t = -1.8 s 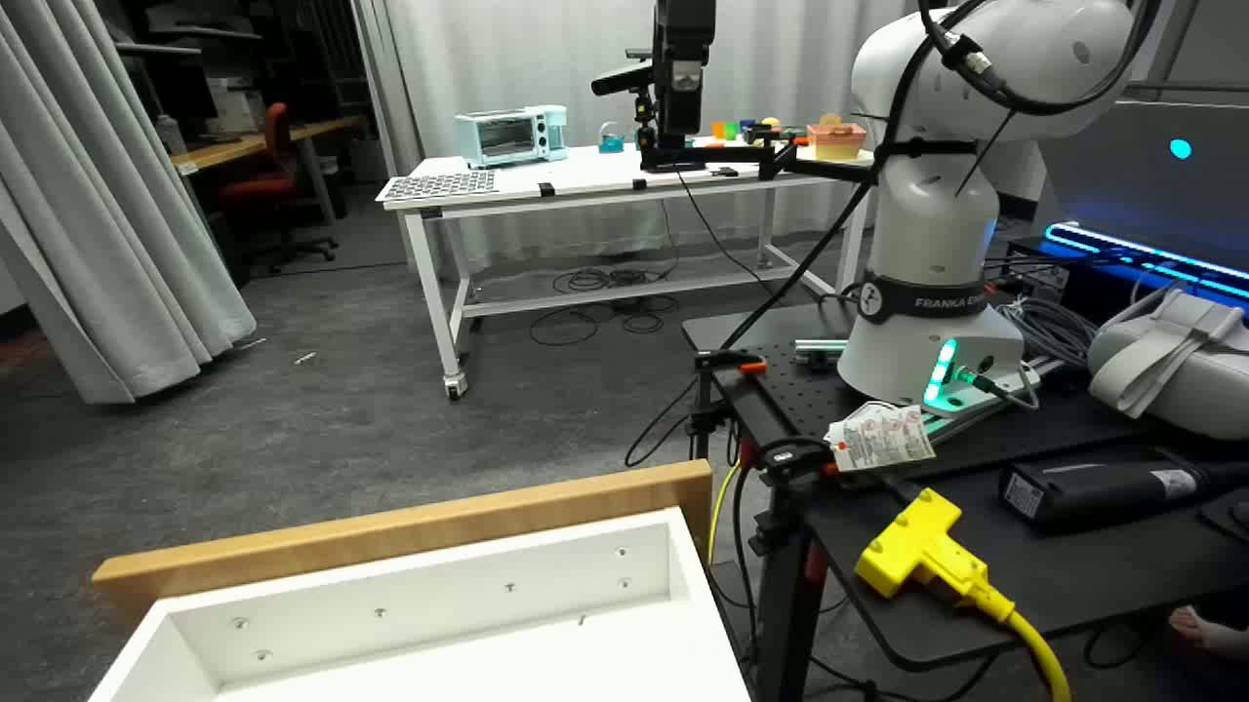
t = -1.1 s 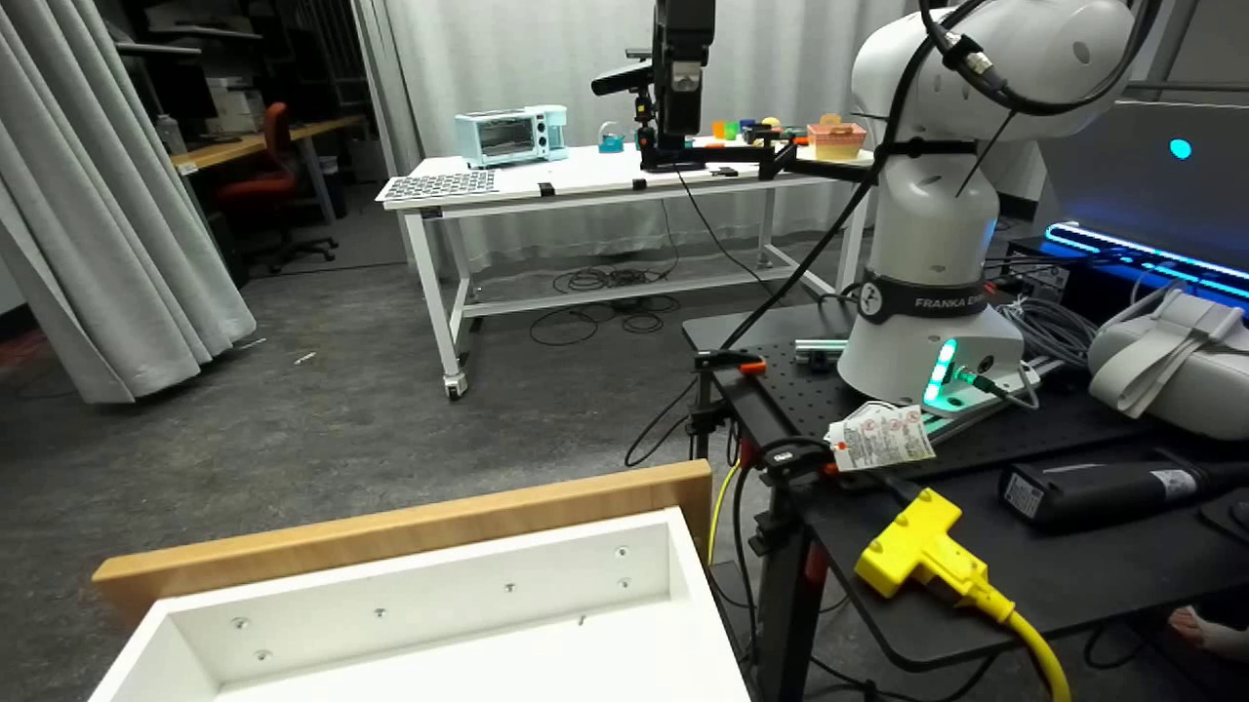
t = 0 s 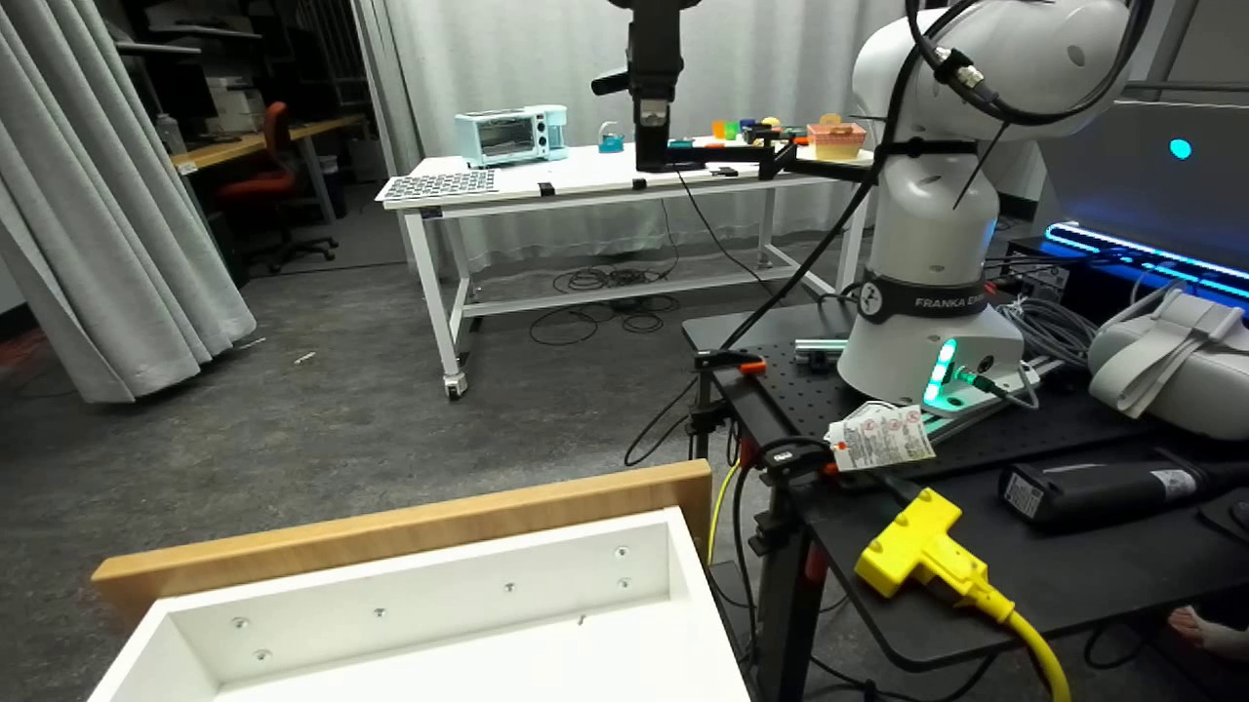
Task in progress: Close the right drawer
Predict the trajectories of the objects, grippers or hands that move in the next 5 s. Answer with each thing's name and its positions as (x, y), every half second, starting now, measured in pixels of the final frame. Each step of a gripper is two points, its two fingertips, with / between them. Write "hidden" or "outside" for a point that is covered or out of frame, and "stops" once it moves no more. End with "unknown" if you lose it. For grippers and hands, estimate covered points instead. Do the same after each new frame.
gripper: (646, 171)/(649, 166) (606, 227)/(599, 246) (605, 232)/(598, 252) (567, 274)/(557, 301) (505, 344)/(490, 384) (481, 364)/(463, 408) (468, 377)/(447, 422) (440, 412)/(413, 462) (417, 466)/(396, 501) (406, 518)/(404, 521) (401, 549)/(401, 549)

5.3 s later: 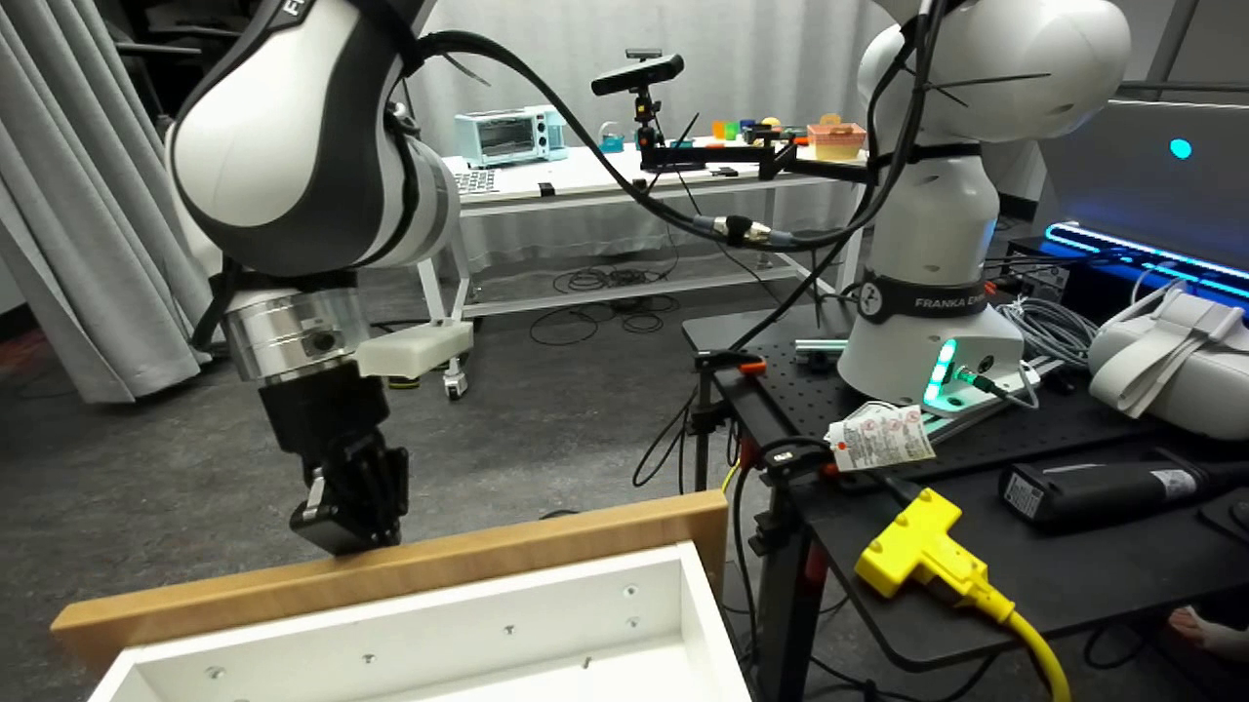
white drawer with wooden front: (425, 630) (582, 663) hidden hidden hidden hidden hidden hidden hidden hidden hidden
gripper: (398, 580)/(397, 581) (412, 679)/(412, 680) outside outside outside outside (284, 637)/(284, 638) (120, 589)/(120, 590) (114, 586)/(123, 634) (105, 556)/(129, 622) (102, 556)/(126, 621)

